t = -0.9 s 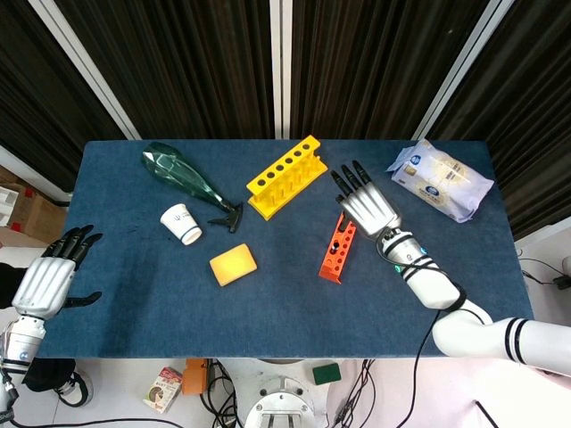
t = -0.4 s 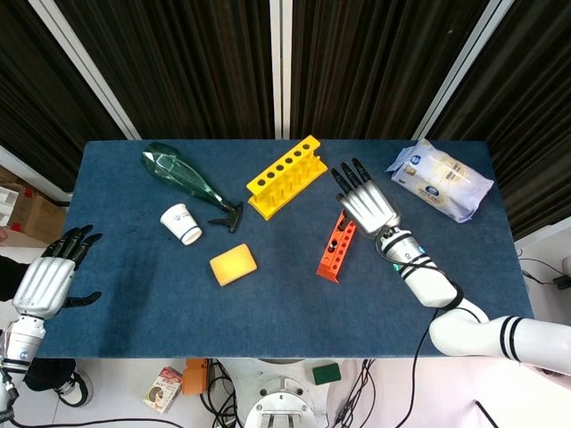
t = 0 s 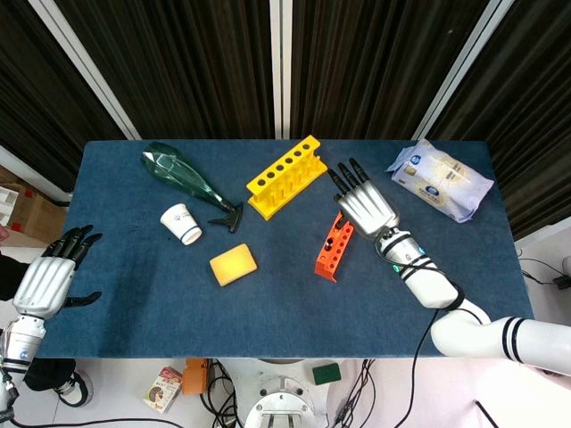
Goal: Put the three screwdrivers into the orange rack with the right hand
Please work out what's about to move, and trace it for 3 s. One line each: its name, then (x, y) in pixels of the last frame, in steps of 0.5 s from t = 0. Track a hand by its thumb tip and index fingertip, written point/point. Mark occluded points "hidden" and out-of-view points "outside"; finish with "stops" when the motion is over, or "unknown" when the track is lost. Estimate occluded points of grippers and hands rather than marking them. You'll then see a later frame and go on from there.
right robot hand: (336, 196)/(328, 169) (333, 200)/(324, 173) (330, 202)/(319, 175) (329, 202)/(318, 176) (329, 207)/(322, 184) (336, 218)/(312, 190) (389, 229)/(368, 171)

